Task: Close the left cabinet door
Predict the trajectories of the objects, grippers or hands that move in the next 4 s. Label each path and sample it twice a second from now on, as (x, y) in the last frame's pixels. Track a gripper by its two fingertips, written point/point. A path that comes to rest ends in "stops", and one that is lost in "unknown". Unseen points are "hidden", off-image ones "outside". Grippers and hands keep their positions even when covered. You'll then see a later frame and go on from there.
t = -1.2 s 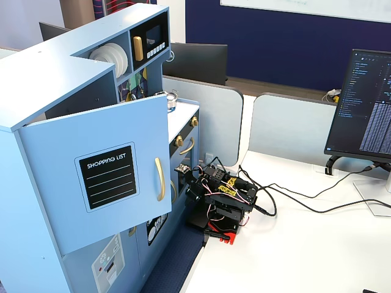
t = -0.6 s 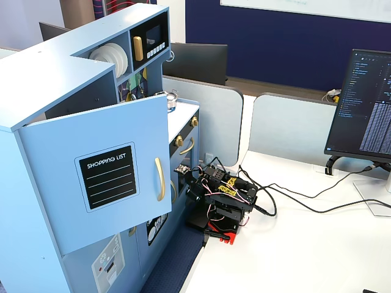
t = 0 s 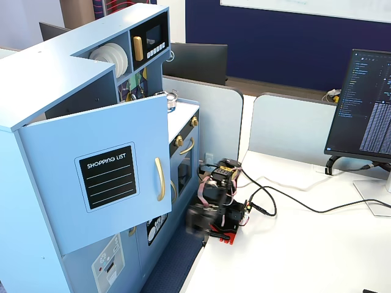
blue cabinet door with shopping list: (102, 170) (102, 170) (100, 168) (97, 165) (86, 161) (79, 159) stops
black robot gripper: (190, 233)/(200, 237) (193, 241)/(203, 246) (159, 229)/(167, 234) (134, 214)/(140, 219) (118, 199)/(122, 204) (126, 193)/(128, 198) (169, 200)/(172, 203) (184, 202)/(187, 204) (185, 203)/(188, 205)

